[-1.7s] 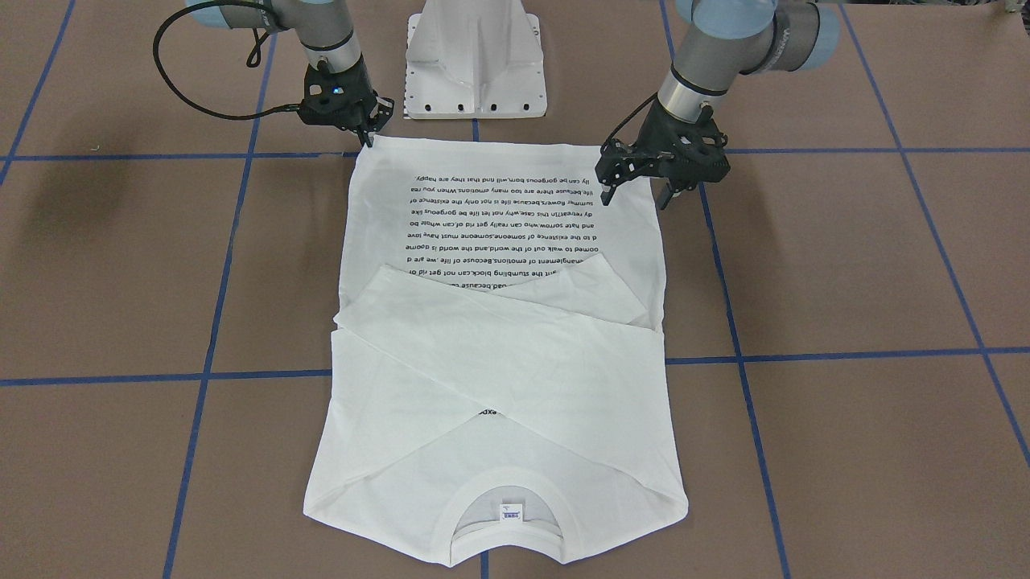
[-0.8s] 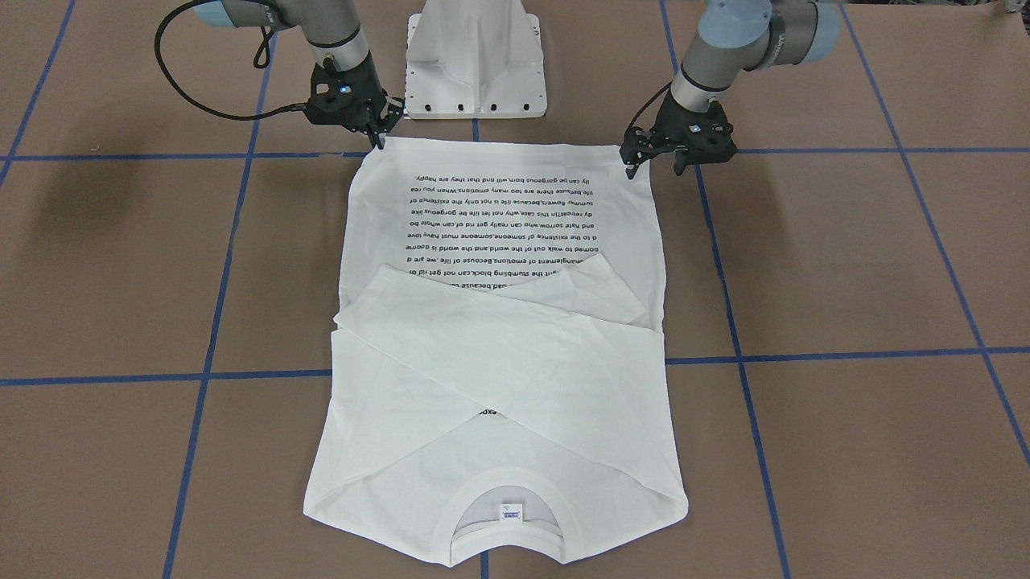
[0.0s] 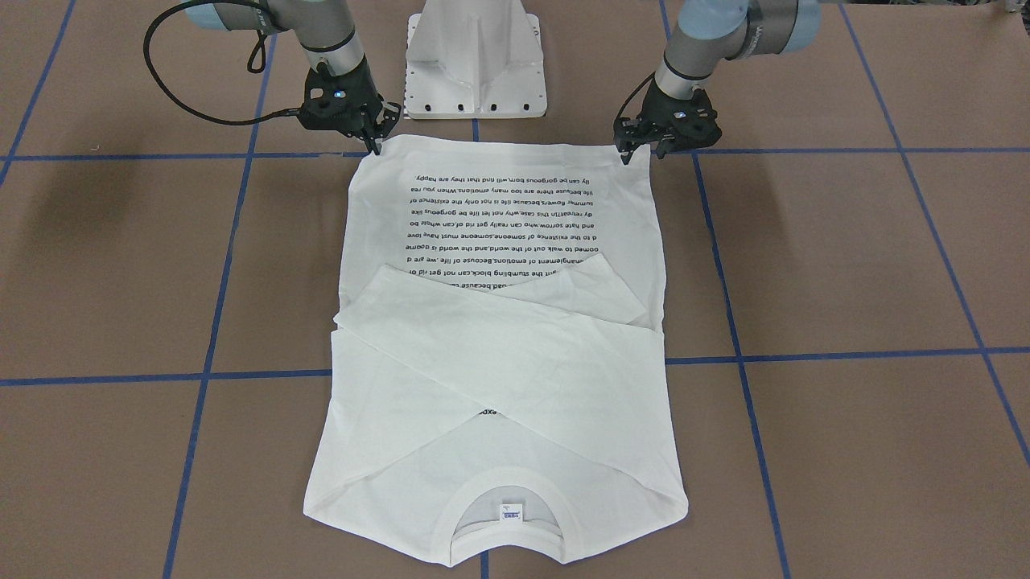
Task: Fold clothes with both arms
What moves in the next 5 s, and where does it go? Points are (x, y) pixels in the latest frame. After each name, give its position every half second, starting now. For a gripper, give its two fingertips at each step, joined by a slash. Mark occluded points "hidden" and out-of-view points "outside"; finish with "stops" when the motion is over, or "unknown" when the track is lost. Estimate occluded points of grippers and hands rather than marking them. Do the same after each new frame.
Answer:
white T-shirt: (499, 355) (499, 355) (499, 355) (499, 355) (500, 351) (503, 340) (506, 328) (507, 310) (506, 287) (505, 264) (507, 283)
robot's left gripper: (657, 157)/(623, 162) (655, 158)/(626, 163) (654, 158)/(628, 162) (647, 158)/(629, 161) (633, 156)/(630, 156) (630, 138)/(629, 138) (632, 111)/(631, 111) (611, 61)/(610, 61) (608, 32)/(607, 32) (612, 55)/(611, 55) (625, 101)/(624, 101)
robot's right gripper: (377, 153)/(375, 153) (377, 154)/(375, 154) (377, 153)/(375, 153) (376, 155)/(374, 155) (375, 156)/(373, 156) (373, 153)/(372, 153) (361, 136)/(360, 136) (357, 87)/(355, 87) (346, 48)/(344, 48) (349, 89)/(347, 89) (319, 152)/(317, 153)

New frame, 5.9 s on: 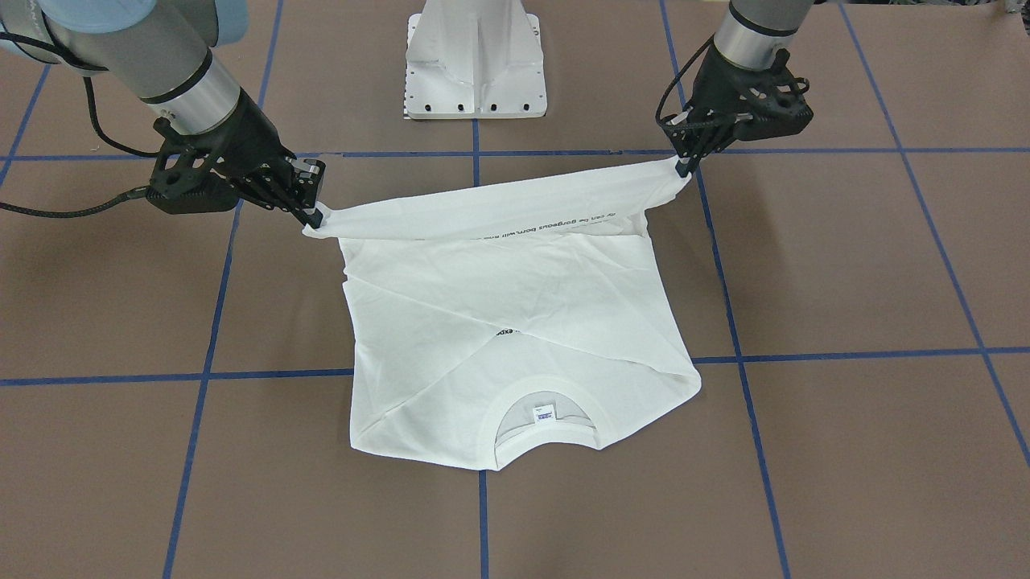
white T-shirt: (510, 320) (510, 331) (510, 339) (511, 341) stops
robot's left gripper: (683, 175)/(681, 176) (692, 229)/(691, 229) (687, 253)/(686, 253) (694, 297)/(693, 297) (706, 346)/(705, 346) (722, 375)/(721, 375) (725, 380)/(724, 380) (723, 381)/(721, 381) (753, 380)/(719, 394) (765, 368)/(715, 388) (766, 354)/(716, 373)
robot's right gripper: (317, 224)/(315, 224) (313, 262)/(310, 262) (336, 308)/(334, 308) (343, 351)/(340, 351) (345, 396)/(343, 395) (354, 422)/(352, 422) (357, 423)/(355, 422) (365, 418)/(360, 418) (354, 416)/(312, 416) (362, 362)/(304, 366) (375, 297)/(320, 299)

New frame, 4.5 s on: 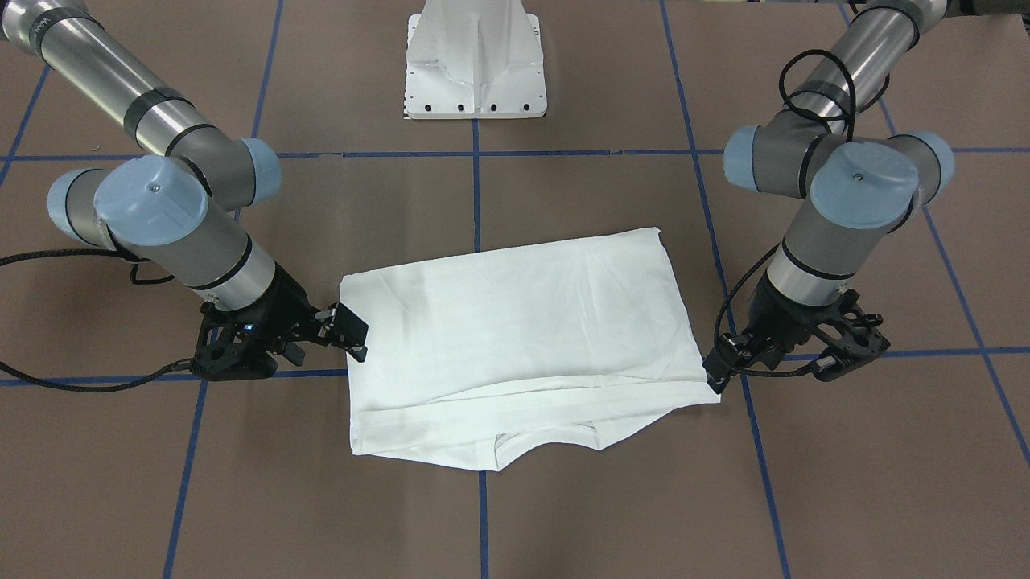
white T-shirt: (517, 346) (517, 346) (517, 346) (517, 346) (518, 346) (486, 328) (421, 292) (395, 262) (380, 235) (365, 207) (360, 198)
robot's left gripper: (765, 367)/(715, 388) (766, 354)/(716, 373) (765, 351)/(715, 369) (765, 350)/(715, 368) (765, 350)/(715, 368) (764, 350)/(714, 368) (771, 354)/(722, 372) (773, 354)/(723, 373) (744, 342)/(691, 356) (623, 250)/(572, 257) (544, 196)/(501, 206)
robot's right gripper: (362, 360)/(304, 363) (375, 297)/(321, 298) (376, 298)/(332, 298) (373, 295)/(340, 295) (360, 288)/(358, 288) (337, 275)/(336, 275) (273, 200)/(272, 201) (300, 74)/(299, 74) (322, 47)/(299, 54) (343, 77)/(293, 90) (352, 97)/(301, 111)

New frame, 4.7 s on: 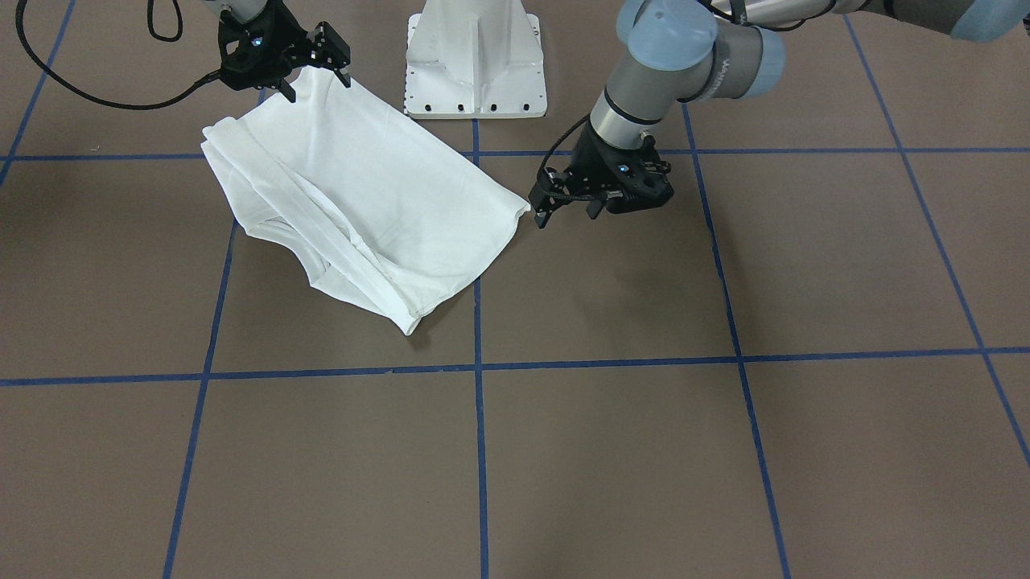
white T-shirt: (360, 198) (360, 198) (360, 198) (364, 201) (384, 217) (404, 234) (425, 299) (441, 335) (446, 345) stops
robot's left gripper: (589, 218)/(540, 226) (539, 202)/(498, 213) (535, 209)/(498, 219) (526, 208)/(501, 214) (511, 205)/(508, 206) (552, 267)/(549, 268) (562, 387)/(559, 388) (556, 450)/(552, 451) (572, 461)/(550, 464) (619, 433)/(564, 439) (646, 325)/(590, 326)
robot's right gripper: (347, 85)/(297, 99) (353, 99)/(302, 113) (352, 103)/(301, 116) (351, 104)/(300, 118) (346, 110)/(295, 123) (342, 120)/(290, 132) (342, 125)/(290, 137) (348, 128)/(296, 140) (360, 142)/(307, 154) (373, 158)/(319, 168) (412, 190)/(356, 196)

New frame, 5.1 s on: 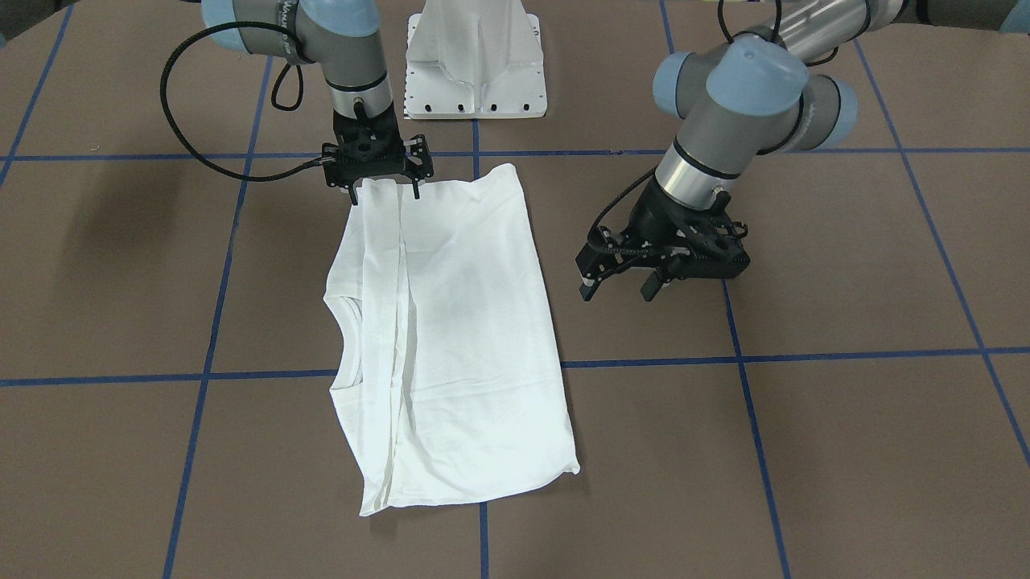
robot's left gripper: (643, 304)/(586, 303) (616, 237)/(559, 232) (608, 232)/(552, 227) (602, 229)/(546, 224) (595, 226)/(539, 221) (581, 219)/(525, 214) (578, 218)/(523, 212) (581, 219)/(526, 213) (583, 222)/(528, 217) (581, 230)/(528, 225) (581, 230)/(528, 225)
robot's right gripper: (414, 196)/(358, 202) (411, 210)/(359, 219) (403, 211)/(352, 220) (388, 215)/(336, 226) (359, 221)/(305, 231) (268, 214)/(210, 224) (323, 208)/(266, 223) (382, 181)/(332, 200) (380, 187)/(330, 205) (371, 201)/(321, 217) (369, 204)/(320, 220)

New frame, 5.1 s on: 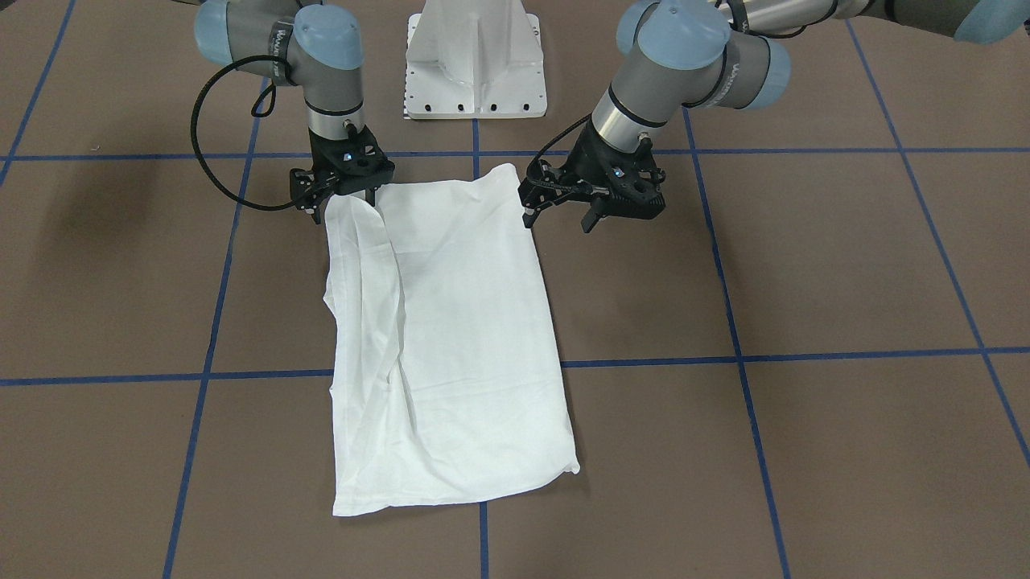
robot's left gripper: (581, 230)/(527, 225) (579, 230)/(525, 224) (573, 226)/(519, 220) (571, 223)/(517, 215) (550, 199)/(499, 195) (522, 156)/(479, 158) (526, 165)/(491, 169) (521, 170)/(488, 174) (515, 177)/(482, 182) (514, 186)/(486, 190) (506, 189)/(494, 191)
robot's right gripper: (368, 206)/(319, 222) (338, 225)/(286, 240) (262, 214)/(203, 226) (315, 209)/(256, 226) (349, 185)/(291, 202) (356, 174)/(298, 190) stops

